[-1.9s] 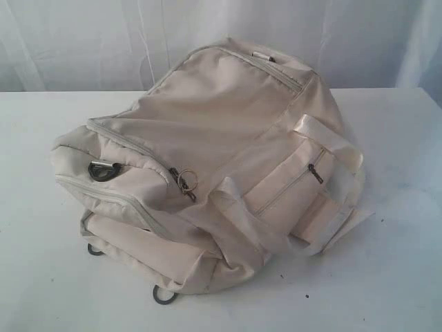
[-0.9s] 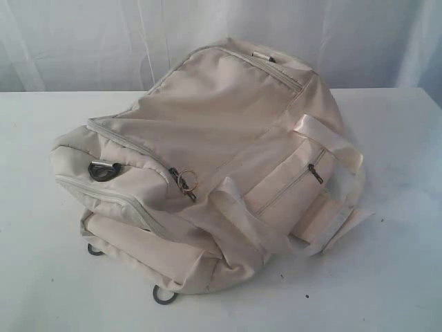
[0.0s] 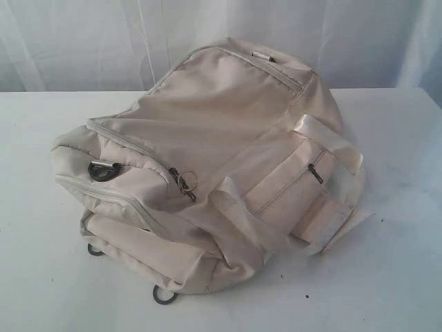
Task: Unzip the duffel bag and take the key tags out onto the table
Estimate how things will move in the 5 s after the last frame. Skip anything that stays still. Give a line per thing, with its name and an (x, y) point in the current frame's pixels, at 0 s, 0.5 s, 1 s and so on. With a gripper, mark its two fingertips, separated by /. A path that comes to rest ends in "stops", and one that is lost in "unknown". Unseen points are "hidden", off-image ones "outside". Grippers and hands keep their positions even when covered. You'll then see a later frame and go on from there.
beige duffel bag: (210, 170) (210, 170) (210, 170) (210, 170) (210, 172) (208, 184) (205, 194) (205, 194) (205, 194) stops
robot's left gripper: outside outside (58, 187)/(59, 189) (67, 187)/(69, 188) (67, 187)/(69, 188) (67, 187)/(69, 188) (67, 187)/(69, 189) (67, 187)/(69, 189) (68, 186)/(69, 188) (72, 177)/(74, 179) (130, 143)/(151, 148)
robot's right gripper: outside outside (335, 145)/(335, 145) (194, 222)/(216, 197) (216, 254)/(217, 252) (207, 299)/(208, 298) (196, 320)/(211, 289) (205, 243)/(225, 204) (214, 250)/(233, 212) (255, 200)/(256, 200) (263, 188)/(264, 187)

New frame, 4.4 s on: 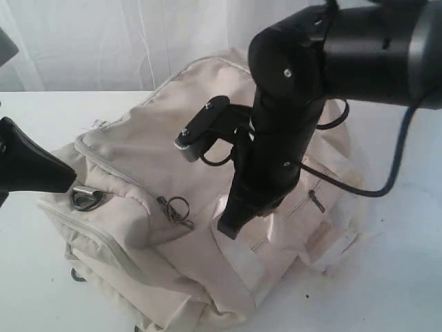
robot's left gripper: (70, 180)/(71, 182) (119, 151)/(132, 158) (175, 153)/(194, 170) (167, 168)/(183, 192) (172, 172)/(188, 196) (189, 177)/(190, 180) (164, 167)/(165, 171) (131, 159)/(133, 162) (108, 151)/(111, 154) (77, 146)/(80, 149) (63, 141)/(66, 144)
robot's right gripper: (253, 212)/(254, 211) (262, 187)/(263, 186) (264, 189)/(265, 189) (266, 201)/(267, 200) (268, 180)/(268, 180) (268, 182)/(268, 181) (268, 182)/(268, 181) (270, 184)/(270, 183) (274, 188)/(275, 188) (288, 206)/(288, 206) (266, 211)/(289, 177)

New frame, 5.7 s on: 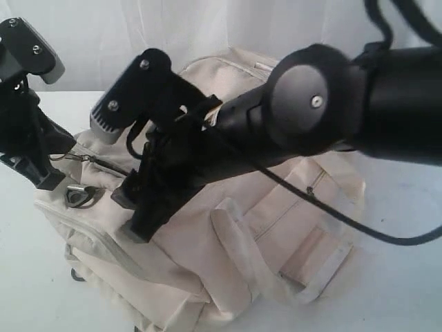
beige duffel bag: (204, 194) (205, 194) (214, 198) (224, 200) (230, 201) (231, 202) (234, 203) (237, 205) (243, 209) (244, 213) (253, 214)
robot's left gripper: (70, 142)/(73, 145) (71, 142)/(74, 145) (72, 142)/(75, 145) (79, 145)/(82, 147) (97, 142)/(100, 144) (99, 142)/(101, 144) (96, 148)/(99, 151) (100, 154)/(102, 157) (103, 151)/(106, 153) stops
robot's right gripper: (119, 199)/(150, 155) (132, 218)/(135, 213) (169, 267)/(170, 265) (271, 230)/(271, 228) (188, 230)/(222, 196) (91, 270)/(124, 220) (122, 264)/(124, 259) (141, 277)/(143, 272) (180, 299)/(182, 293) (244, 314)/(245, 309) (337, 291)/(338, 287)

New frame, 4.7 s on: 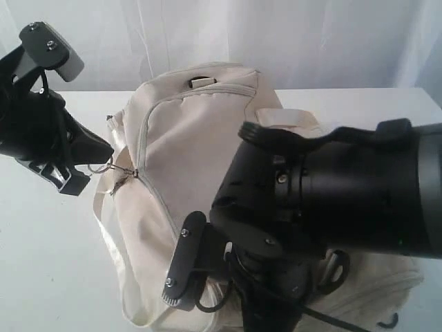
beige duffel bag: (244, 214) (256, 214) (258, 214) (260, 214) (260, 214) (260, 216) (261, 219) (263, 223) stops
robot's left gripper: (105, 151)/(108, 154) (106, 146)/(109, 149) (102, 143)/(105, 146) (102, 143)/(105, 145) (102, 143)/(105, 145) (103, 142)/(106, 145) (105, 146)/(108, 148) (109, 148)/(112, 150) (106, 141)/(109, 144) (116, 132)/(118, 135) (121, 122)/(124, 125)
robot's right gripper: (276, 315)/(276, 310) (372, 265)/(373, 262) (378, 276)/(409, 235) (238, 197)/(271, 164) (151, 204)/(168, 161) (171, 196)/(172, 194) (197, 228)/(197, 226) (218, 220)/(218, 218) (170, 204)/(198, 168) (121, 247)/(169, 218) (109, 236)/(152, 219)

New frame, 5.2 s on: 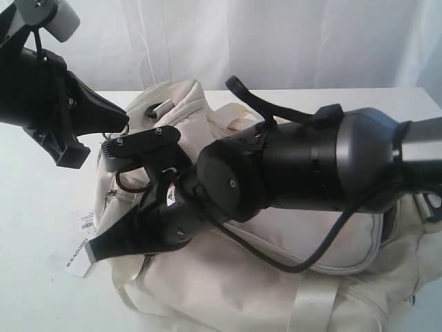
beige duffel bag: (263, 224) (263, 224) (263, 224) (263, 223) (264, 221) (266, 224) (268, 226) (271, 231) stops
robot's left gripper: (125, 120)/(127, 123) (125, 120)/(127, 123) (125, 120)/(127, 123) (125, 120)/(127, 123) (126, 120)/(128, 123) (126, 118)/(129, 121) (132, 125)/(135, 128) (134, 129)/(136, 132) (138, 127)/(140, 129) (159, 107)/(161, 109) (168, 115)/(169, 118)
robot's right gripper: (129, 240)/(142, 235) (170, 291)/(170, 291) (108, 244)/(147, 228) (108, 239)/(168, 223) (141, 206)/(160, 205) (161, 238)/(161, 238) (191, 272)/(192, 272) (240, 297)/(240, 297) (284, 299)/(284, 299) (212, 276)/(243, 251) (166, 196)/(191, 153)

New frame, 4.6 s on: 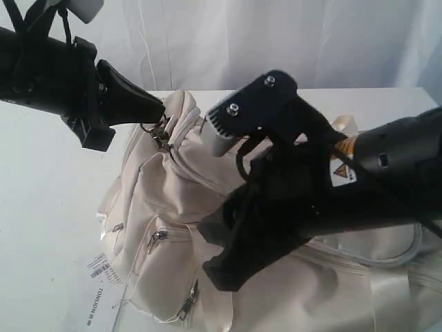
beige duffel bag: (274, 232) (274, 232) (274, 232) (274, 232) (274, 232) (274, 232) (274, 232) (274, 232) (274, 231) (274, 226) (276, 217)
robot's left gripper: (162, 111)/(164, 113) (168, 116)/(170, 118) (168, 115)/(170, 117) (193, 86)/(195, 88) (197, 73)/(199, 74) (152, 66)/(169, 76) (33, 145)/(35, 147) (42, 169)/(44, 170) (42, 168)/(45, 169) stops
robot's right gripper: (204, 246)/(234, 217) (166, 196)/(187, 160) (178, 189)/(180, 185) (180, 194)/(183, 190) (181, 194)/(184, 191) (184, 213)/(192, 201) (247, 248)/(265, 191) (266, 273)/(275, 216) (306, 248)/(308, 210) (323, 148)/(324, 146) (323, 78)/(324, 75)

